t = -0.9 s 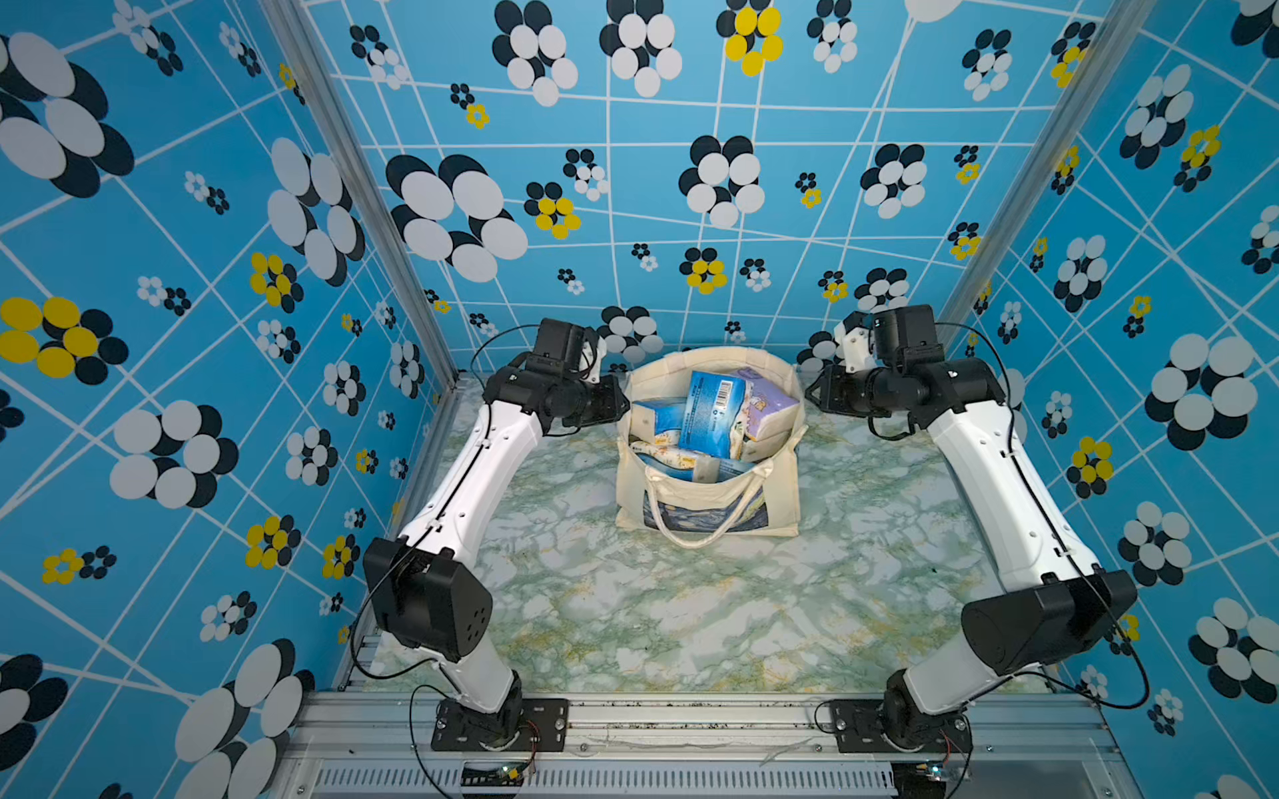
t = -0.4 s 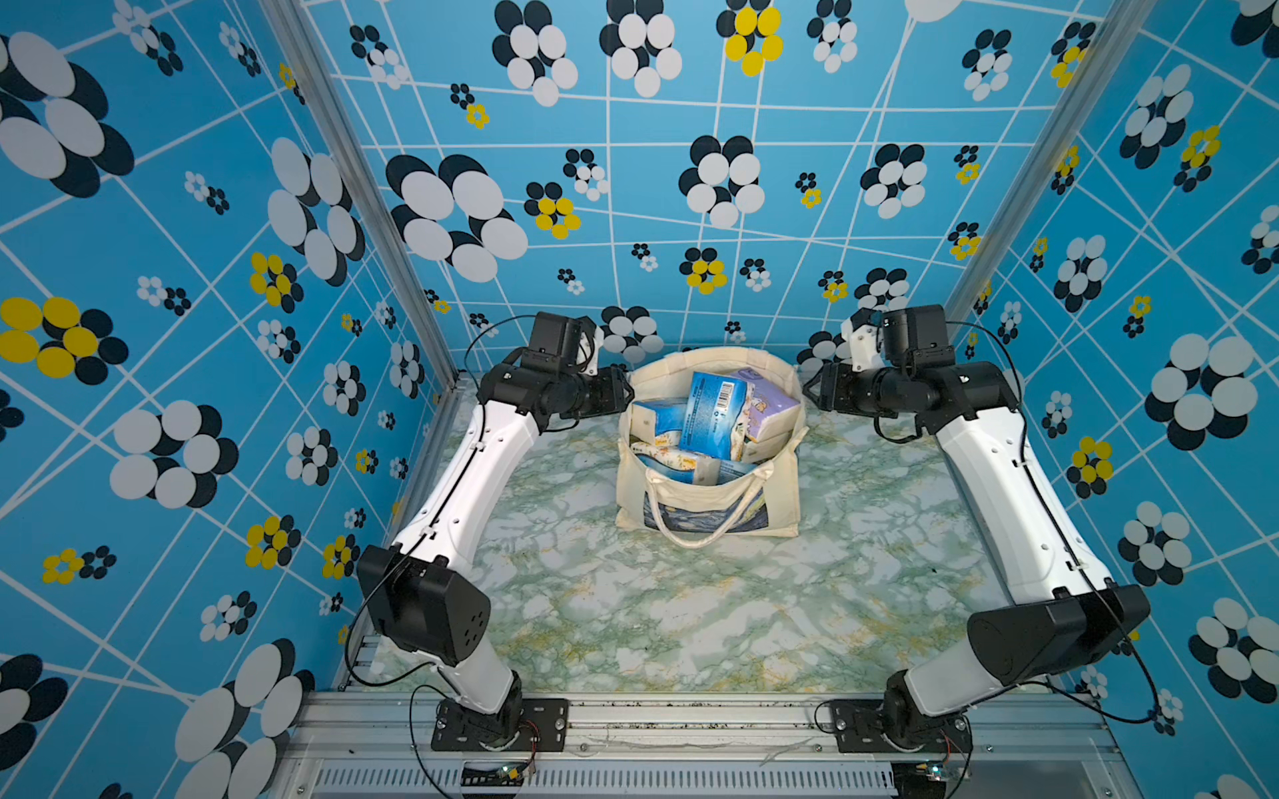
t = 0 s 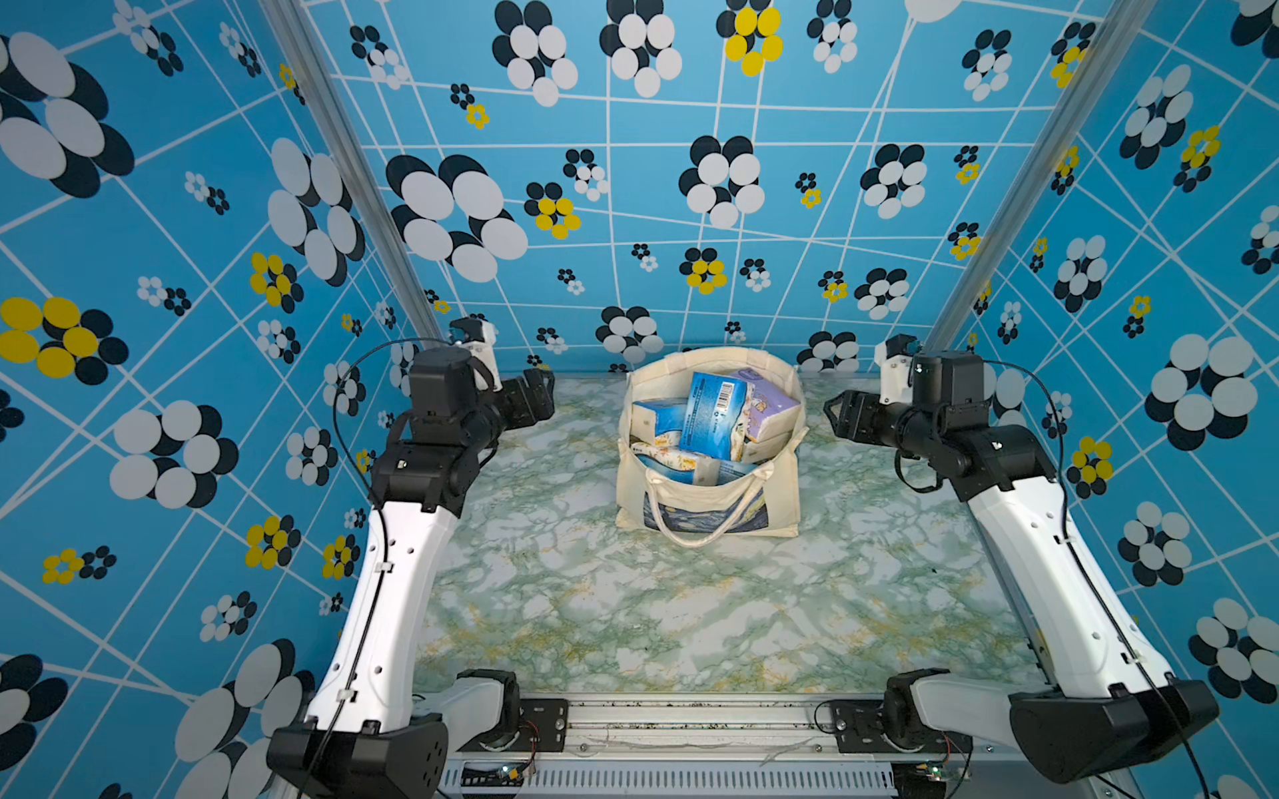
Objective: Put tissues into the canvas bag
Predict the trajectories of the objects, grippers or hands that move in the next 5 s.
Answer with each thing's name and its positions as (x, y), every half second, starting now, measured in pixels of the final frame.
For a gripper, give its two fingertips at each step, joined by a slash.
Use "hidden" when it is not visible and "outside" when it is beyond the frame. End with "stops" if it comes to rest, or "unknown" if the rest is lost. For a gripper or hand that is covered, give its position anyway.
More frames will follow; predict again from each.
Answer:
robot's left gripper: (506, 386)/(552, 376) (493, 482)/(538, 469) (509, 484)/(554, 481) stops
robot's right gripper: (826, 406)/(862, 411) (830, 426)/(870, 434) (831, 431)/(883, 440) (831, 471)/(884, 477) (839, 477)/(890, 484) (836, 480)/(884, 486) stops

